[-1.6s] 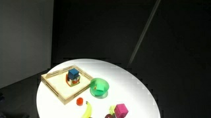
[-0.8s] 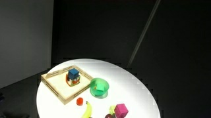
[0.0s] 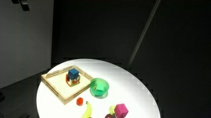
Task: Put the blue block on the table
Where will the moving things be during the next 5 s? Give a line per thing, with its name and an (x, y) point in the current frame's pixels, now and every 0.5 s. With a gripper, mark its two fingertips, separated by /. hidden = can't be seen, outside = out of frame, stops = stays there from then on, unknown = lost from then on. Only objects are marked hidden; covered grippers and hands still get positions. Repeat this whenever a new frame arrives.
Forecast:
gripper: (25, 12)/(17, 5) (39, 25)/(31, 18) (48, 39)/(42, 32) (56, 52)/(50, 45) (60, 60)/(55, 53) (61, 60)/(55, 53) (62, 64)/(56, 57) (67, 68)/(62, 60) (69, 73)/(64, 65) (73, 75)/(68, 68) (75, 77)/(69, 70)

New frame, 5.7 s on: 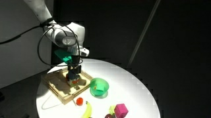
blue block: (74, 74) (74, 74) (75, 74) (76, 75) (75, 80) (69, 84) (67, 90) (65, 98) (63, 107) (64, 112) (64, 114)
gripper: (76, 77)/(70, 71) (75, 78)/(71, 73) (76, 78)/(73, 74) (78, 77)/(76, 73) (75, 83)/(74, 78) (67, 88)/(69, 82) (65, 94)/(69, 87) (61, 104)/(65, 95) (57, 113)/(63, 104) outside/(65, 109) outside/(65, 112)

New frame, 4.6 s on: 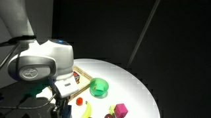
gripper: outside/(65, 110) outside/(65, 112) outside/(65, 113) outside/(68, 109) (65, 115)/(71, 100) (68, 99)/(71, 87) (65, 88)/(65, 77) (63, 79)/(59, 69) (60, 72)/(53, 63) (56, 65)/(47, 57) (51, 56)/(40, 49)

